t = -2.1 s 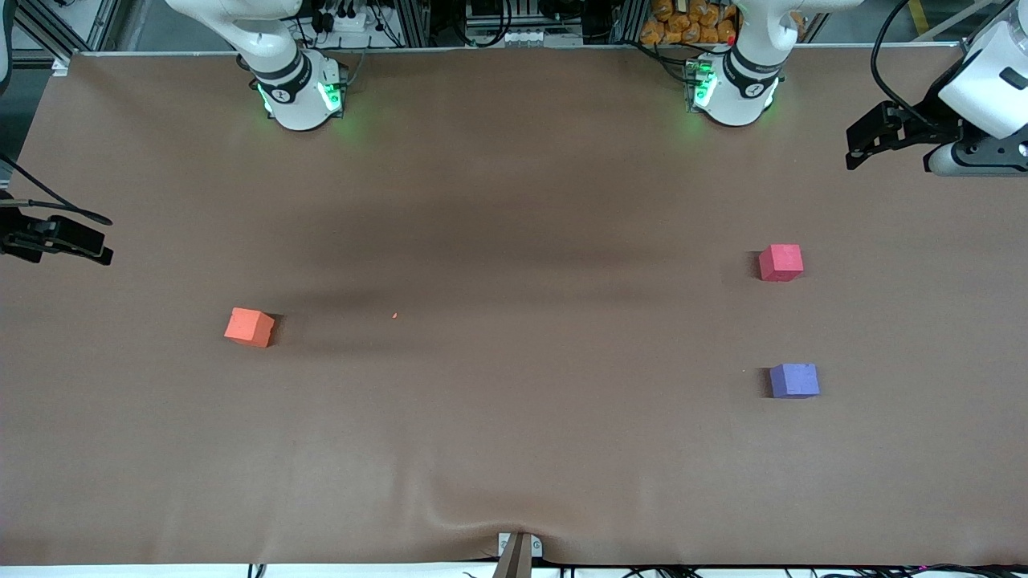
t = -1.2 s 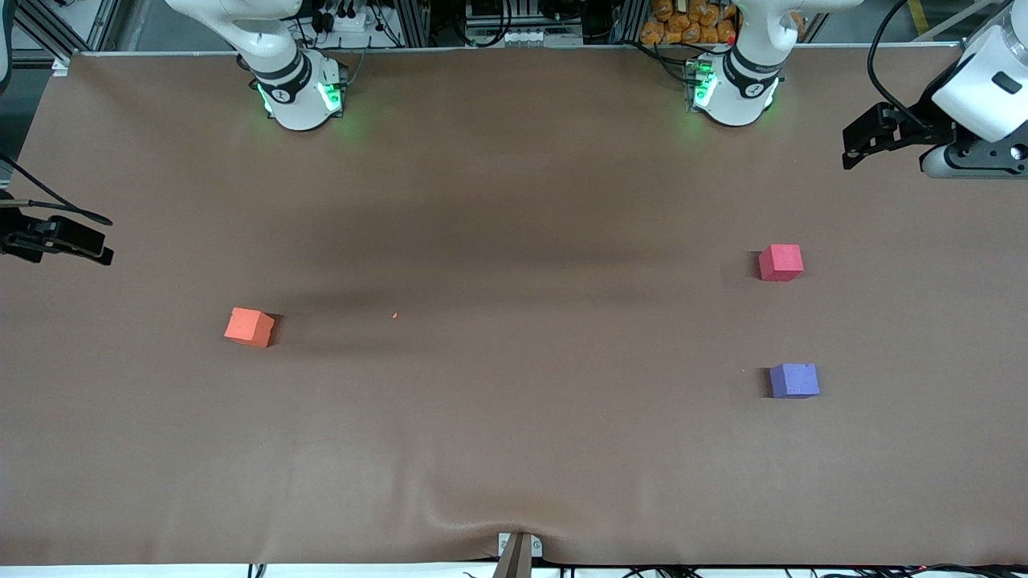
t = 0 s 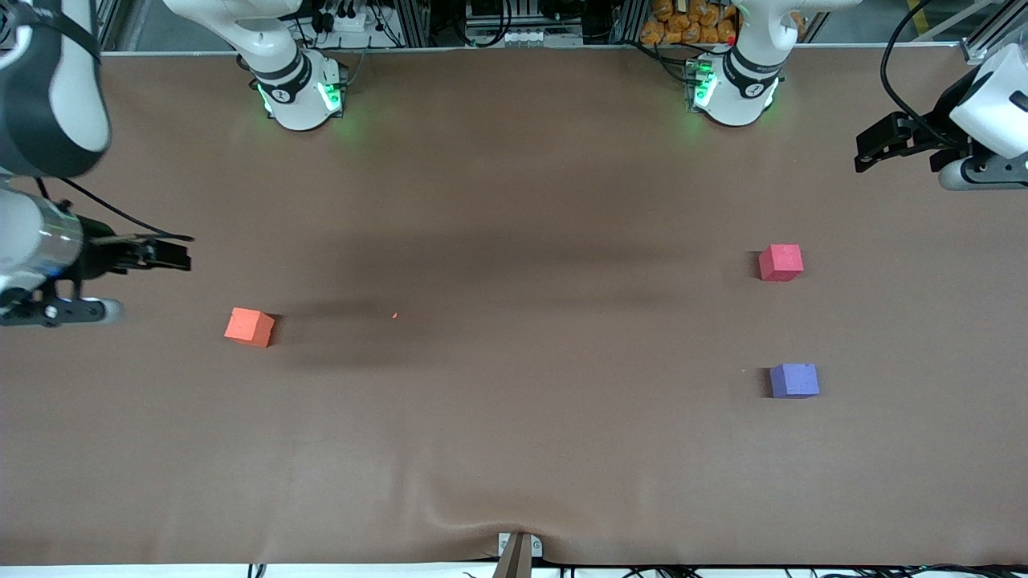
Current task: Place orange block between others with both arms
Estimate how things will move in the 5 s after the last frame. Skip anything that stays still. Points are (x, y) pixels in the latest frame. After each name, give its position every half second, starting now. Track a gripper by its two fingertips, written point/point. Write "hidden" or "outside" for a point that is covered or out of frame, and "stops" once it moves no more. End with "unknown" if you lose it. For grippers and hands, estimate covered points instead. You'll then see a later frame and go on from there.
orange block: (249, 328) (249, 328) (249, 328) (249, 328) (249, 328) (249, 328) (249, 328) (253, 328) (261, 331) (330, 325) (429, 294)
robot's right gripper: (130, 271)/(189, 268) (171, 301)/(224, 298) (190, 331)/(239, 329) (207, 340)/(251, 343) (214, 339)/(256, 344) (215, 336)/(255, 342) (218, 334)/(258, 340) (236, 324)/(269, 329) (245, 325)/(266, 329) (313, 330)/(335, 329) (424, 292)/(446, 291)

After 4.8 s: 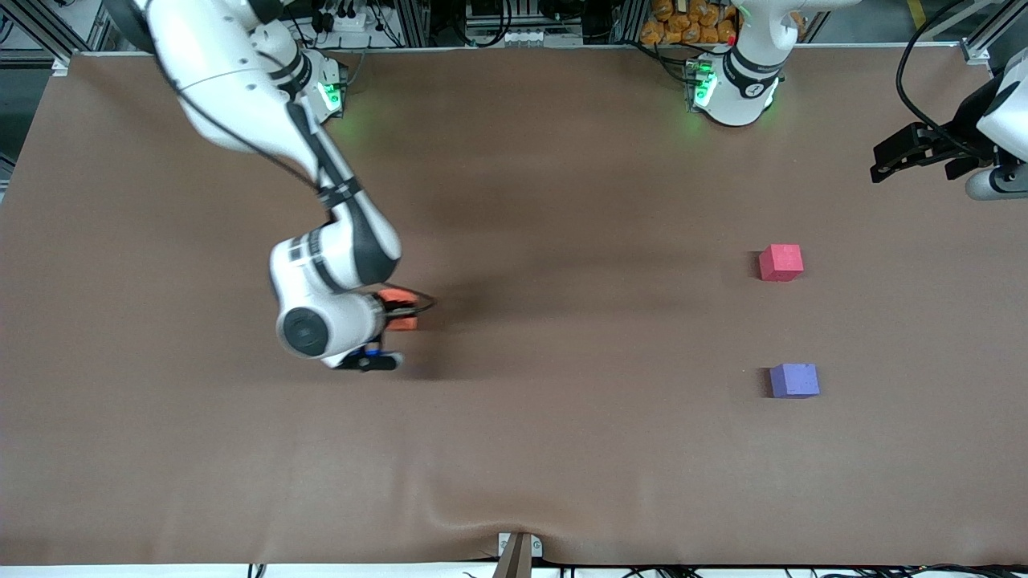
orange block: (397, 310) (462, 278) (479, 283) (491, 289) stops
robot's left gripper: (876, 177)/(944, 173) (876, 177)/(944, 173) (875, 177)/(944, 173) (875, 177)/(944, 173) (875, 177)/(944, 173) (869, 177)/(937, 174) (840, 177)/(909, 179) (813, 203)/(879, 205) (669, 234)/(727, 235) (575, 270)/(626, 267) (534, 268)/(582, 261)
robot's right gripper: (385, 307)/(407, 307) (452, 274)/(474, 273) (476, 269)/(501, 268) (443, 293)/(485, 295) (371, 285)/(419, 288) (250, 260)/(306, 261) (123, 245)/(184, 249) (78, 242)/(140, 245) (70, 241)/(132, 243) (69, 242)/(131, 245) (51, 246)/(114, 251)

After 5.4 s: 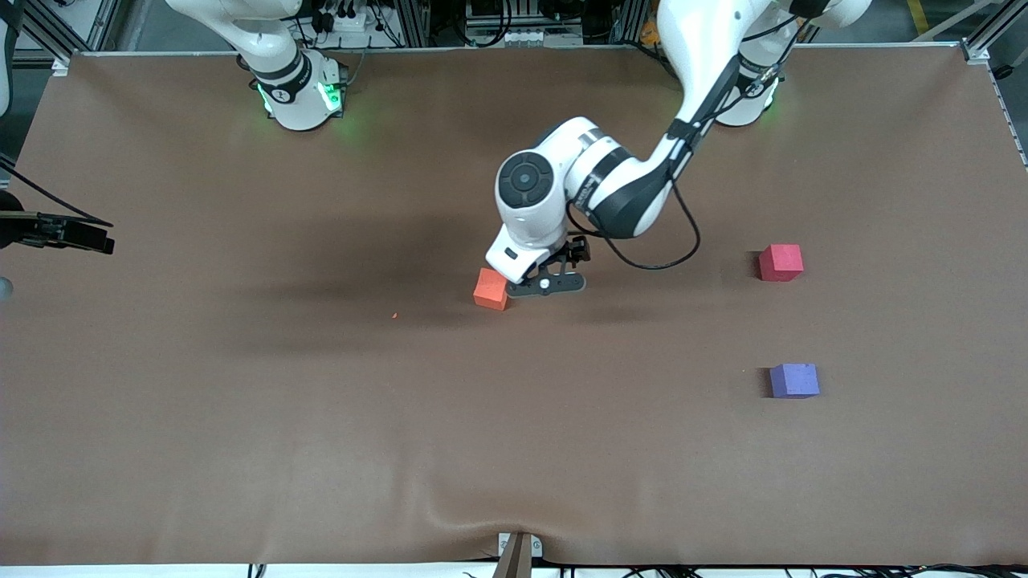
orange block: (491, 289) (491, 289) (491, 289) (491, 289) (491, 289) (491, 289) (489, 289) (488, 290) (572, 309) (656, 328) hidden
robot's left gripper: (524, 267)/(570, 262) (510, 274)/(554, 271) (489, 285)/(534, 287) (470, 270)/(512, 284) (475, 270)/(514, 285) (469, 266)/(508, 279) (466, 274)/(504, 286) (473, 279)/(497, 285) (510, 277)/(536, 278) (615, 327)/(643, 319) (710, 349)/(737, 338)

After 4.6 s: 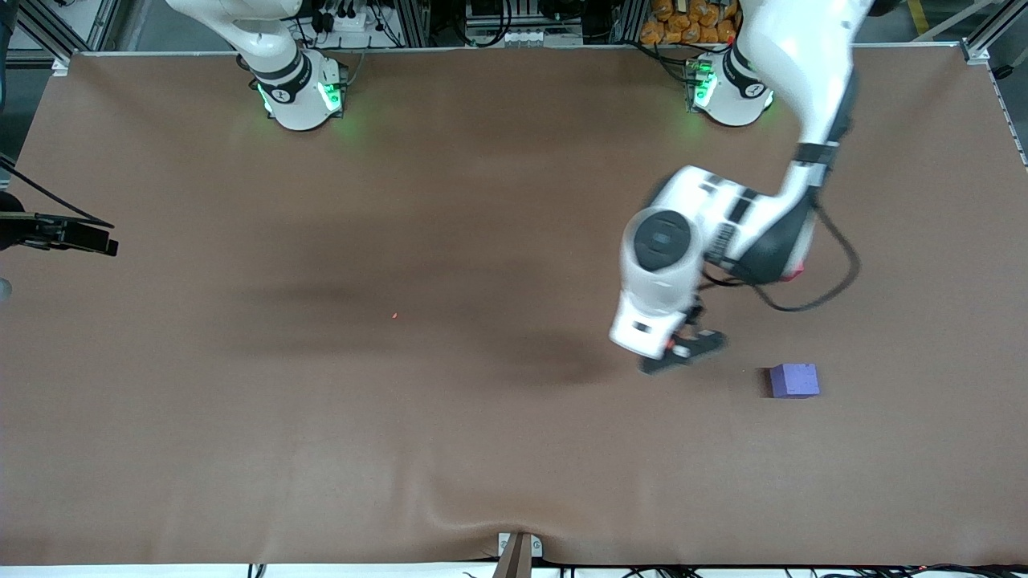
orange block: (673, 332) hidden (794, 323) stops
robot's left gripper: (642, 341)/(670, 330) (717, 343)/(744, 333) (759, 319)/(787, 314) (775, 306)/(801, 304) (771, 313)/(796, 312) (767, 317)/(792, 316) (773, 316)/(797, 316) (771, 314)/(813, 315) (792, 303)/(843, 305) (844, 260)/(909, 259) (860, 243)/(928, 241)

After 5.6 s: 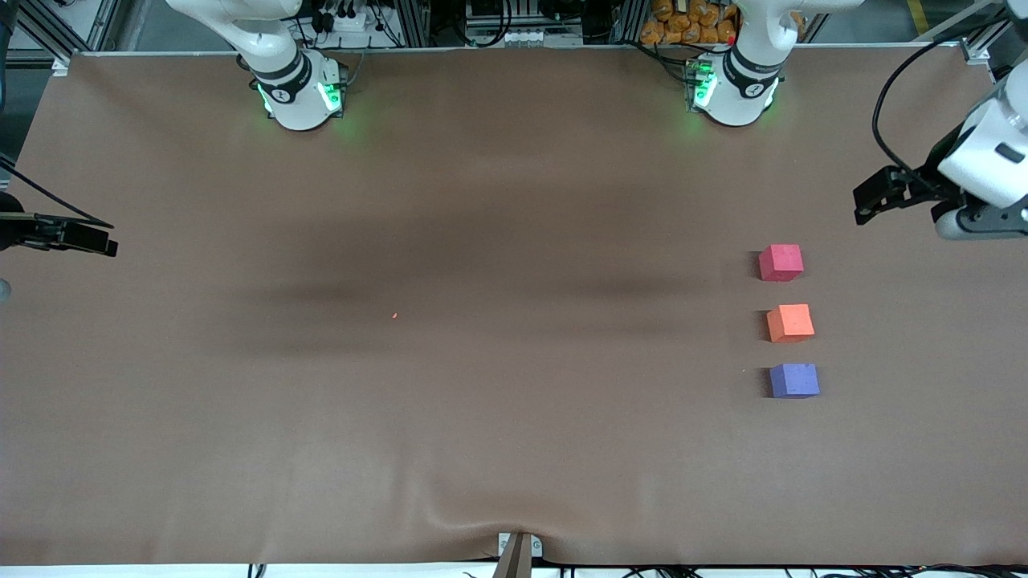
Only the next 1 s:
robot's left gripper: (860, 220)/(931, 217) (874, 203)/(945, 202) (862, 194)/(933, 196)

